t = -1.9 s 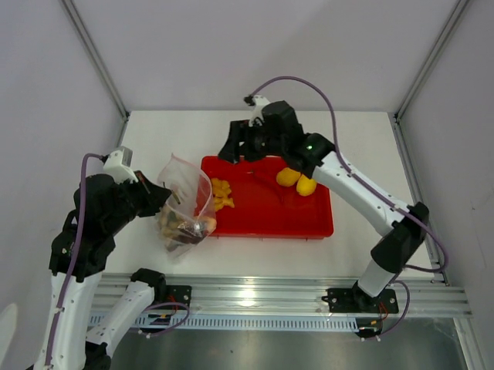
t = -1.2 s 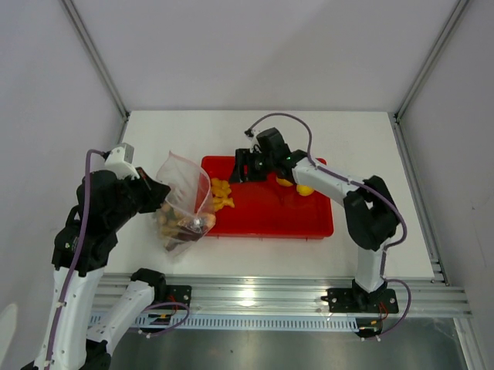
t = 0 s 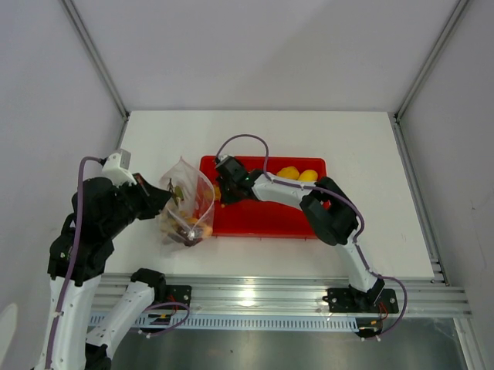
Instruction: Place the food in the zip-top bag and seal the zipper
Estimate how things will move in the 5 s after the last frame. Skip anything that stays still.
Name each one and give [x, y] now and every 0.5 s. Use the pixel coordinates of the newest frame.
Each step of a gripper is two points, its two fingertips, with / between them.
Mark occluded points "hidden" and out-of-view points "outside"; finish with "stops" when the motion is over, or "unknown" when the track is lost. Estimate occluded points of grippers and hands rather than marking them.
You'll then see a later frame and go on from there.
clear zip-top bag: [186, 205] [187, 205] [186, 210] [184, 212] [185, 215] [189, 218] stops
yellow ginger root: [222, 193] [235, 184] [211, 173] [214, 181] [201, 201] [200, 206] [197, 210] [194, 211] stops
robot's left gripper: [170, 192]/[170, 192] [174, 192]/[174, 192] [184, 191]/[184, 191] [190, 191]/[190, 191] [194, 196]/[194, 196] stops
robot's right gripper: [226, 201]/[226, 201] [244, 190]/[244, 190] [229, 182]/[229, 182] [225, 209]/[225, 209] [213, 205]/[214, 203] [205, 218]/[206, 217] [200, 218]/[202, 215] [201, 201]/[211, 194] [273, 163]/[290, 160] [275, 193]/[289, 190] [272, 192]/[280, 190]

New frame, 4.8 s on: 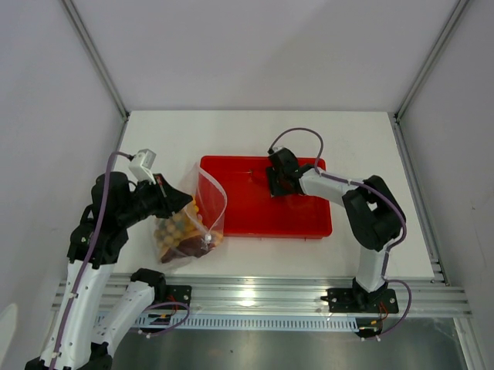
yellow ginger root: [194, 212] [194, 212] [194, 212] [192, 213] [190, 217] [189, 218] [188, 217] [188, 217] [188, 211] [188, 202] [188, 202]
red chili pepper: [268, 184] [266, 184] [253, 166] [227, 186] [208, 197] [200, 203] [196, 210] [192, 217] [190, 216] [189, 210] [190, 210]
robot's left gripper: [192, 197]/[192, 197] [192, 197]/[192, 197] [192, 197]/[192, 197] [195, 195]/[195, 195] [195, 196]/[195, 196] [195, 198]/[195, 198] [194, 199]/[194, 199] [194, 200]/[194, 200] [183, 191]/[183, 191] stops
robot's right gripper: [273, 193]/[282, 191] [272, 192]/[275, 191] [264, 176]/[268, 175] [243, 197]/[247, 194] [234, 208]/[237, 205] [209, 200]/[213, 197] [196, 203]/[206, 197] [231, 178]/[248, 172] [284, 189]/[304, 187] [289, 203]/[310, 203] [288, 192]/[310, 193]

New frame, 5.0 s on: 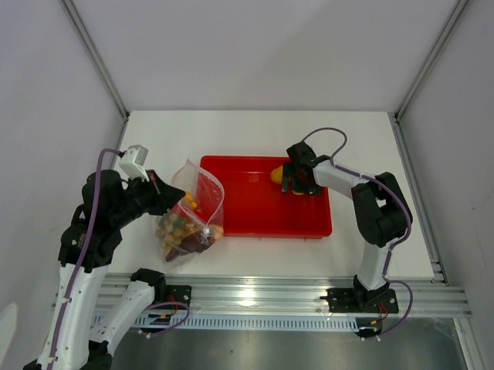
clear zip-top bag: [190, 214] [191, 214] [190, 217] [190, 217] [189, 217] [188, 219] [188, 220] [189, 219] [190, 220] [188, 217] [176, 217]
yellow ginger root: [188, 202] [190, 203] [189, 206] [189, 206] [189, 206] [188, 209] [188, 210] [187, 211] [186, 211] [183, 205] [168, 204]
red chili pepper: [190, 210] [192, 212] [191, 214] [191, 214] [191, 214] [189, 217] [190, 218] [191, 219] hidden [191, 220] [178, 218]
oblong yellow mango: [302, 182] [299, 178] [299, 177] [280, 177] [225, 175] [193, 193] [200, 198] [198, 205] [191, 221] [181, 228] [168, 235]
robot's left gripper: [184, 192]/[184, 192] [185, 194]/[185, 194] [187, 195]/[187, 195] [187, 195]/[187, 195] [187, 196]/[187, 196] [188, 198]/[188, 198] [187, 198]/[187, 198] [187, 198]/[187, 198] [187, 200]/[187, 200] [176, 199]/[176, 199] [157, 200]/[157, 200]
robot's right gripper: [288, 192]/[310, 193] [290, 183]/[309, 185] [289, 182]/[307, 185] [271, 184]/[291, 182] [218, 198]/[233, 182] [191, 218]/[203, 201] [189, 216]/[203, 203] [189, 213]/[204, 199] [191, 202]/[214, 185] [255, 147]/[282, 147] [264, 163]/[288, 167]

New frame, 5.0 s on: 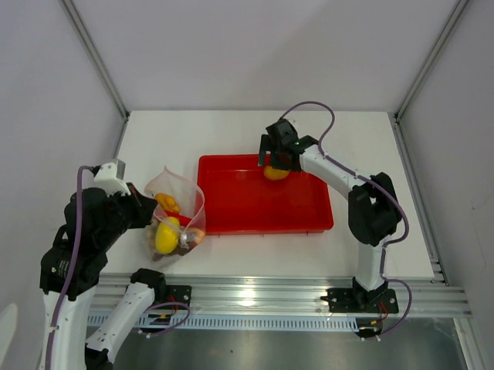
clear zip-top bag: [174, 217] [164, 218] [163, 219] [163, 220] [173, 222] [181, 224] [188, 224] [192, 224] [193, 224] stops
yellow ginger root: [167, 203] [157, 204] [157, 206] [158, 208] [169, 210] [179, 210] [185, 210] [188, 210] stops
red chili pepper: [177, 218] [171, 219] [171, 221] [172, 223] [180, 227] [187, 228] [193, 228] hidden hidden hidden hidden
oblong yellow mango: [167, 235] [159, 236] [157, 237] [157, 239] [162, 240] [168, 240] [176, 239] [181, 239] stops
yellow lemon: [276, 171] [276, 171] [278, 176] [280, 183] [268, 181] [240, 191] [211, 206] [202, 215] [204, 220] stops
robot's left gripper: [156, 200]/[156, 200] [145, 202]/[145, 202] [146, 202]/[146, 202] [149, 203]/[149, 203] [165, 203]/[165, 203] [174, 202]/[174, 202] [181, 202]/[181, 202] stops
robot's right gripper: [264, 164]/[288, 168] [267, 166]/[290, 169] [269, 170]/[289, 172] [273, 175]/[286, 176] [264, 167]/[279, 167] [209, 186]/[222, 178] [182, 189]/[196, 181] [176, 192]/[201, 181] [202, 189]/[222, 181] [217, 195]/[229, 190] [223, 203]/[223, 203]

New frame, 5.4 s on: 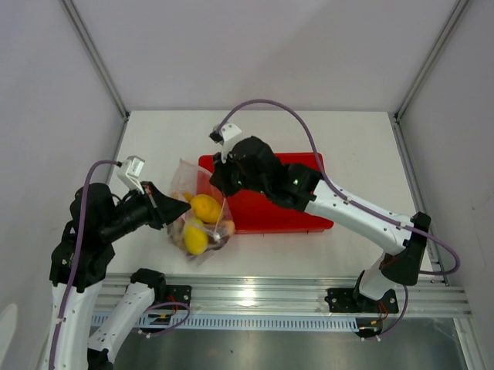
clear zip-top bag: [200, 211] [200, 219] [200, 221] [197, 221] [194, 221] [194, 222] [229, 237] [211, 236] [216, 249] [215, 255] [216, 258]
yellow ginger root: [191, 203] [191, 211] [191, 212] [189, 212] [188, 213] [187, 214] [216, 236] [218, 232] [208, 255] [199, 259] [196, 263]
red chili pepper: hidden [191, 227] [191, 227] [188, 226] [186, 225] hidden [235, 230] [219, 228] [223, 241] [224, 244] [224, 245]
oblong yellow mango: [195, 237] [197, 242] [198, 243] [196, 242] [194, 242] [192, 242] [240, 254] [214, 255] [219, 271] [225, 275] [229, 274]
yellow lemon: [205, 208] [199, 212] [197, 212] [195, 213] [192, 214] [190, 214] [218, 232] [201, 230] [206, 246] [208, 255] [209, 258]
robot's left gripper: [190, 204]/[190, 204] [187, 210]/[187, 210] [181, 210]/[181, 210] [180, 210]/[180, 210] [180, 211]/[180, 211] [175, 212]/[182, 210] [159, 197]/[180, 211] [199, 193]/[205, 225] [227, 211]/[223, 246] [244, 214]/[241, 249] [239, 230]/[237, 255]
robot's right gripper: [211, 181]/[211, 181] [188, 199]/[188, 198] [194, 205]/[205, 193] [208, 244]/[217, 228] [210, 240]/[215, 232] [216, 229]/[216, 229] [227, 208]/[227, 208] [235, 225]/[235, 225] [240, 241]/[240, 241] [240, 246]/[240, 246] [246, 242]/[246, 242]

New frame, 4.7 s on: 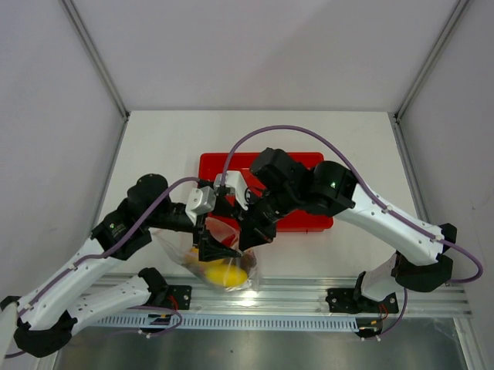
yellow ginger root: [196, 260] [196, 264] [194, 266] [195, 268] [199, 271] [200, 265] [198, 273] [198, 271] [199, 272] hidden hidden
red chili pepper: [224, 244] [223, 248] [216, 261] [214, 260] [216, 262] [218, 258] [217, 265] [215, 261] [216, 261] [217, 258] [218, 255]
oblong yellow mango: [226, 275] [230, 274] [230, 275] [232, 269] [235, 272] [235, 269] [235, 274] [235, 269] stops
yellow lemon: [208, 257] [209, 258] [209, 258] [206, 259] [207, 263] [207, 259] [206, 266] [205, 265] [203, 268] [202, 264] [202, 264]
robot's left gripper: [244, 220]/[241, 253] [240, 235]/[239, 255] [240, 238]/[240, 238] [229, 230]/[229, 230] [226, 234]/[226, 234] [226, 234]/[226, 234] [226, 235]/[226, 235] [226, 237]/[226, 237] [226, 238]/[226, 238] [220, 215]/[227, 237] [238, 216]/[239, 222]
robot's right gripper: [241, 245]/[241, 245] [249, 243]/[249, 243] [252, 239]/[254, 233] [255, 224]/[267, 206] [241, 233]/[246, 215] [239, 234]/[241, 221] [247, 245]/[248, 226] [234, 243]/[235, 228] [230, 234]/[230, 234] stops

